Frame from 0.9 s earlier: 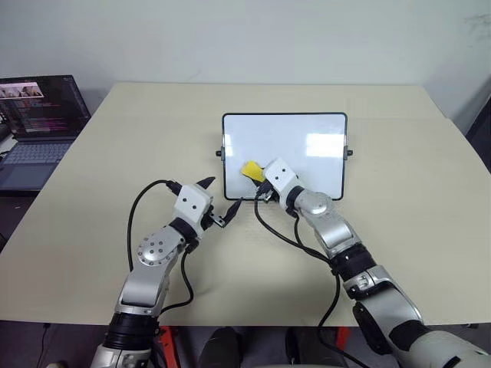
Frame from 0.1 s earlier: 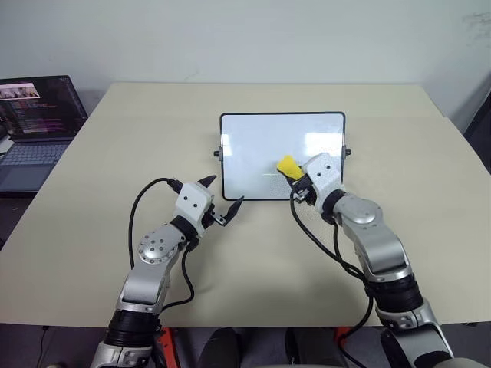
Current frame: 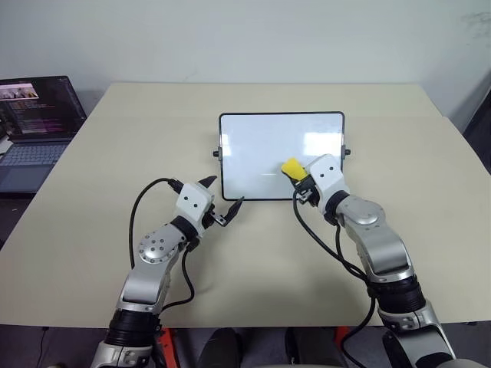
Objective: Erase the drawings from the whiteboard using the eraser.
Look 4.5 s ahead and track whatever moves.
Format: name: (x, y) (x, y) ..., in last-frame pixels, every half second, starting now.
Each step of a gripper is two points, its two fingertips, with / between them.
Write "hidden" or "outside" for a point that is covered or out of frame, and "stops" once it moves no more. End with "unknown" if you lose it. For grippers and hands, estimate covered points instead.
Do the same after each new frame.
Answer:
yellow and black eraser: (295, 170) (339, 188) (384, 205) (382, 201) (379, 200) (374, 203) stops
left gripper: (217, 176)/(245, 196) (241, 189)/(260, 217) (264, 202)/(275, 238) (265, 206)/(275, 241) (269, 198)/(281, 232) (270, 195)/(283, 229) (270, 194)/(283, 229) (251, 192)/(270, 221) (218, 203)/(245, 219) (193, 212)/(227, 216)
right gripper: (287, 176)/(302, 166) (331, 192)/(346, 184) (375, 208)/(390, 202) (374, 203)/(391, 198) (371, 201)/(388, 197) (364, 199)/(392, 195) (360, 198)/(395, 194) (367, 200)/(406, 196) (380, 213)/(421, 213) (389, 221)/(431, 225)

